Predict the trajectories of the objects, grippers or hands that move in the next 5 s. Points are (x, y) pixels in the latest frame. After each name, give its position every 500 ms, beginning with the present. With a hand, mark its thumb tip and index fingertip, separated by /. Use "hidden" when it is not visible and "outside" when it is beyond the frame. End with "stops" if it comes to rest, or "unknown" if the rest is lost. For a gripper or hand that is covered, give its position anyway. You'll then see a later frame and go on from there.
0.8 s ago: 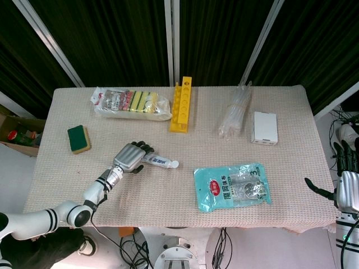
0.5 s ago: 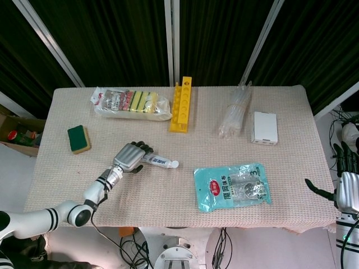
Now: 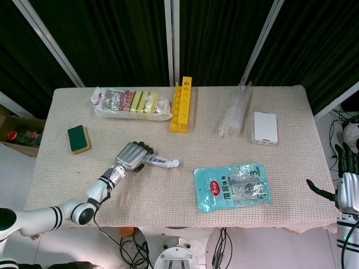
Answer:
white toothpaste tube: (158, 160) (156, 162) (158, 159) (161, 154) (178, 148) (188, 143) (187, 137) (185, 135) stops
left robot hand: (144, 165)/(151, 152) (144, 163)/(150, 154) (146, 161)/(152, 152) (150, 157)/(154, 148) (166, 152)/(168, 145) (176, 149)/(177, 143) (174, 146)/(176, 138) (171, 145)/(173, 137) (173, 144)/(174, 137) (175, 142)/(174, 137) (175, 140)/(174, 136)
right robot hand: (307, 180)/(335, 145) (306, 180)/(335, 145) (306, 180)/(334, 145) (305, 180)/(332, 145) (265, 168)/(283, 128) (203, 153)/(213, 109) (166, 147)/(171, 103) (168, 141)/(177, 100) (175, 138)/(184, 100) (181, 135)/(189, 99) (182, 133)/(189, 98)

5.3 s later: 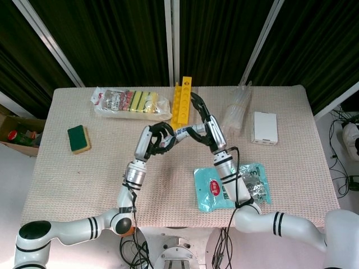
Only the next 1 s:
white toothpaste tube: (182, 134) (178, 137) (164, 140)
left robot hand: (174, 138)/(173, 134) (175, 138)/(172, 133) (162, 142)/(158, 134)
right robot hand: (187, 129)/(192, 99) (189, 128)/(190, 99) (226, 122)/(231, 92)

